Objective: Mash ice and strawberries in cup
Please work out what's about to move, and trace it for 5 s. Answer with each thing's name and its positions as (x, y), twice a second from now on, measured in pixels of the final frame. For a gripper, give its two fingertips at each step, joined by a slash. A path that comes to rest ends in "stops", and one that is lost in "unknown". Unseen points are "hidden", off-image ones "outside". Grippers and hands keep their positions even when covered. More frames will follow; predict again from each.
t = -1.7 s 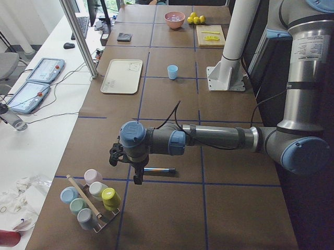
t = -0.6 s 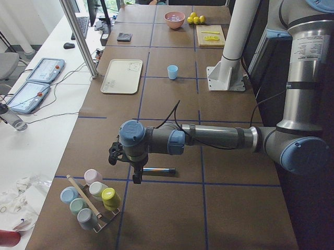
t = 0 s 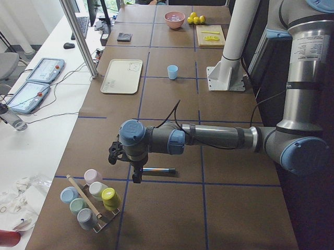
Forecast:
robot's right gripper: (163, 2)/outside (165, 6)/(163, 3) (167, 11)/(166, 8) (169, 15)/(168, 13) (172, 18)/(172, 16) (173, 18)/(172, 16) (173, 19)/(172, 17) stops

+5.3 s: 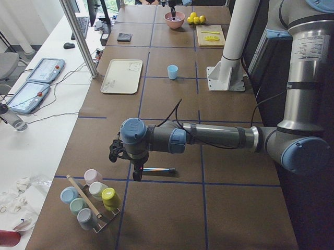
robot's right gripper: (174, 20)/(174, 19) (170, 16)/(170, 15) (162, 15)/(162, 14) (161, 32)/(160, 31) (169, 52)/(169, 50) (174, 63)/(174, 62) (174, 66)/(174, 64) (174, 67)/(174, 65) (173, 68)/(173, 64) (172, 67)/(172, 62) (166, 49)/(166, 42)

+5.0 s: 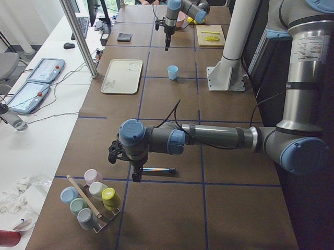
robot's right gripper: (166, 50)/(166, 42) (163, 27)/(163, 20) (165, 12)/(164, 6) (170, 7)/(168, 2) (173, 11)/(170, 7) (173, 13)/(171, 10) (173, 13)/(171, 11) (174, 15)/(172, 12) (175, 16)/(173, 14) stops

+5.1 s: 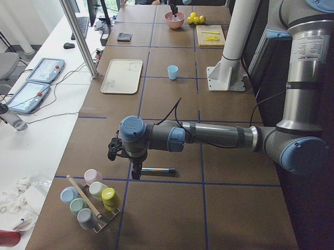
robot's right gripper: (176, 17)/(174, 15) (176, 17)/(174, 16) (176, 18)/(174, 16) (176, 17)/(174, 16) (175, 17)/(174, 16) (171, 10)/(170, 9) (161, 10)/(160, 9) (160, 32)/(159, 31) (169, 55)/(169, 53) (173, 66)/(173, 64) (173, 67)/(173, 65)

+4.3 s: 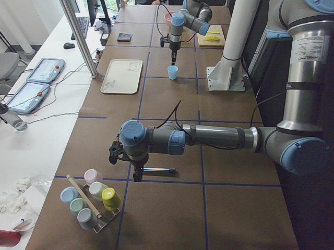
robot's right gripper: (172, 64)/(172, 62) (173, 67)/(173, 65) (173, 68)/(173, 64) (173, 67)/(173, 62) (167, 49)/(168, 42) (167, 28)/(165, 21) (172, 14)/(169, 8) (176, 12)/(173, 7) (177, 15)/(174, 10) (178, 17)/(176, 13) (180, 20)/(177, 16)

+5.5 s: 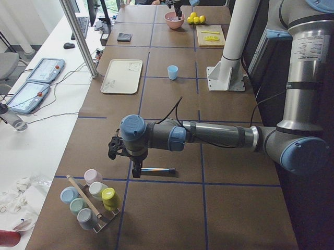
robot's right gripper: (180, 20)/(178, 17) (180, 20)/(178, 17) (180, 20)/(178, 17) (179, 19)/(178, 18) (177, 15)/(176, 14) (167, 12)/(166, 11) (162, 28)/(161, 27) (166, 49)/(167, 48) (170, 64)/(170, 62) (172, 68)/(172, 66) (173, 69)/(173, 67)

